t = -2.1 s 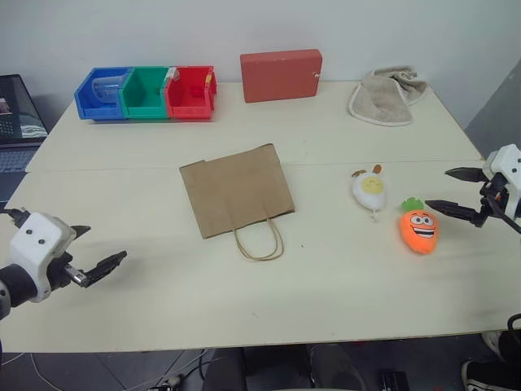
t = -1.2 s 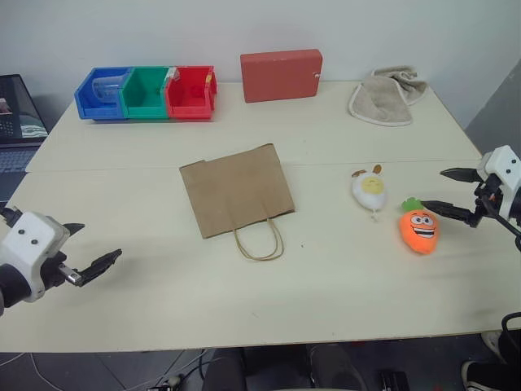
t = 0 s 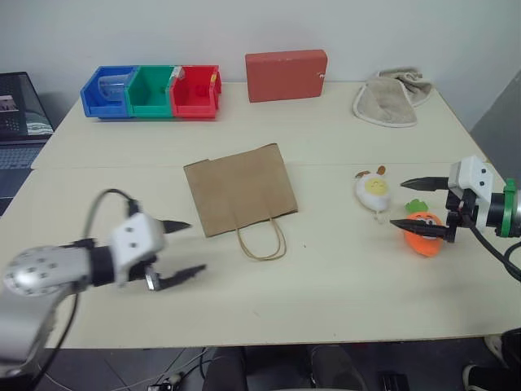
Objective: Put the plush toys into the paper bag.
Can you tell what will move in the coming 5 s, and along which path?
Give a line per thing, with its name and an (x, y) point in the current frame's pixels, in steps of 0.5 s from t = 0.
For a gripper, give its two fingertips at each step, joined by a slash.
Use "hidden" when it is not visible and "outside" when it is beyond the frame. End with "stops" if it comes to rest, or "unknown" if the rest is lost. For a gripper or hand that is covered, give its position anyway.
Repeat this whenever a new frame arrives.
brown paper bag: (239, 191) (239, 191) (242, 191) (248, 188) (256, 183) (258, 181) (252, 175) (251, 174) (254, 175) (258, 175) (259, 176)
left gripper: (191, 226)/(206, 266) (246, 231)/(252, 268) (255, 244)/(258, 255) (260, 225)/(261, 229) (267, 186)/(268, 190) (263, 168)/(264, 172) (238, 125)/(239, 129) (244, 114)/(244, 118) (258, 139)/(259, 143) (264, 153)/(265, 157) (266, 157)/(266, 161)
right gripper: (400, 185)/(389, 221) (382, 206)/(374, 248) (375, 211)/(367, 254) (339, 210)/(334, 239) (285, 208)/(283, 210) (268, 202)/(267, 205) (267, 207)/(265, 210) (268, 205)/(266, 209) (270, 200)/(268, 203) (337, 195)/(328, 208) (382, 194)/(373, 205)

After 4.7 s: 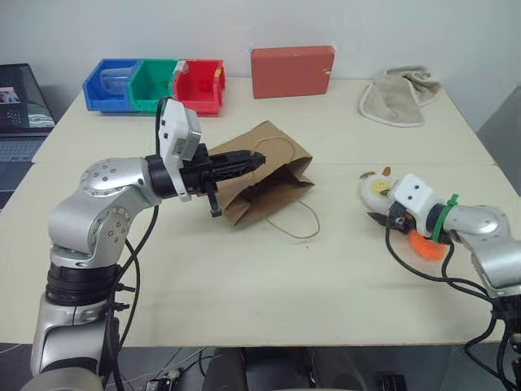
white egg plush toy: (374, 192) (377, 189) (339, 196) (294, 193) (266, 193) (267, 197) stops
orange carrot plush toy: (425, 231) (425, 231) (425, 231) (425, 231) (425, 231) (425, 231) (412, 227) (396, 222) (362, 209) (306, 183) (278, 172)
left gripper: (265, 157)/(265, 160) (266, 157)/(267, 161) (267, 156)/(268, 159) (271, 155)/(271, 158) (273, 154)/(274, 158) (276, 153)/(276, 157) (275, 154)/(275, 158) (273, 154)/(274, 158) (271, 148)/(272, 152) (273, 144)/(274, 148) (274, 141)/(274, 146)
right gripper: (381, 193)/(367, 213) (383, 194)/(377, 200) (355, 195)/(351, 206) (301, 187)/(293, 196) (293, 179)/(279, 198) (365, 189)/(356, 228) (384, 200)/(381, 232) (391, 210)/(392, 229) (373, 206)/(376, 217) (318, 179)/(316, 188) (305, 171)/(298, 185)

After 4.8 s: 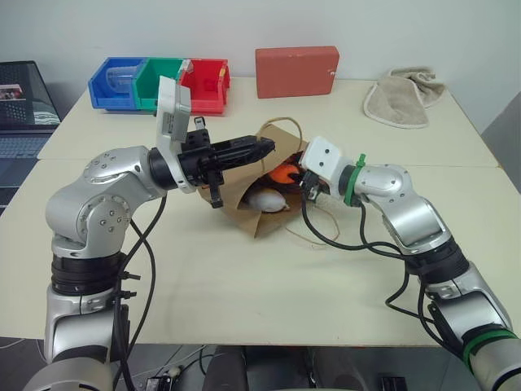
brown paper bag: (260, 181) (260, 181) (261, 182) (262, 182) (281, 169) (291, 168) (291, 165) (291, 165) (293, 166) (298, 167) (296, 168)
white egg plush toy: (266, 200) (265, 201) (264, 202) (263, 202) (278, 186) hidden hidden hidden hidden hidden hidden
orange carrot plush toy: (282, 170) (272, 175) (265, 178) (265, 178) (290, 173) hidden hidden hidden hidden hidden hidden
left gripper: (274, 143)/(274, 147) (274, 140)/(274, 144) (273, 137)/(274, 141) (269, 133)/(270, 138) (265, 94)/(266, 98) (272, 95)/(273, 99) (239, 112)/(256, 134) (226, 147)/(243, 172) (240, 155)/(258, 180) (254, 163)/(271, 191) (260, 162)/(276, 179)
right gripper: (293, 166)/(288, 175) (324, 177)/(312, 199) (344, 190)/(329, 218) (323, 214)/(319, 222) (346, 168)/(344, 171) (345, 138)/(343, 142) (372, 126)/(357, 145) (368, 152)/(358, 193) (352, 166)/(347, 210) (348, 173)/(342, 218) (346, 175)/(339, 219)

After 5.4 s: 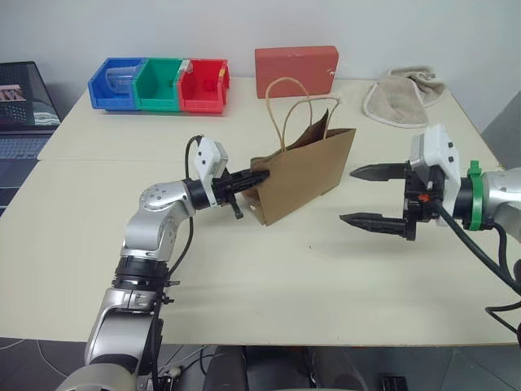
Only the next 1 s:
brown paper bag: (300, 170) (331, 196) (337, 204)
left gripper: (266, 169)/(270, 173) (286, 180)/(287, 185) (287, 187)/(291, 199)
right gripper: (350, 173)/(339, 217) (419, 179)/(400, 221) (418, 187)/(397, 230)

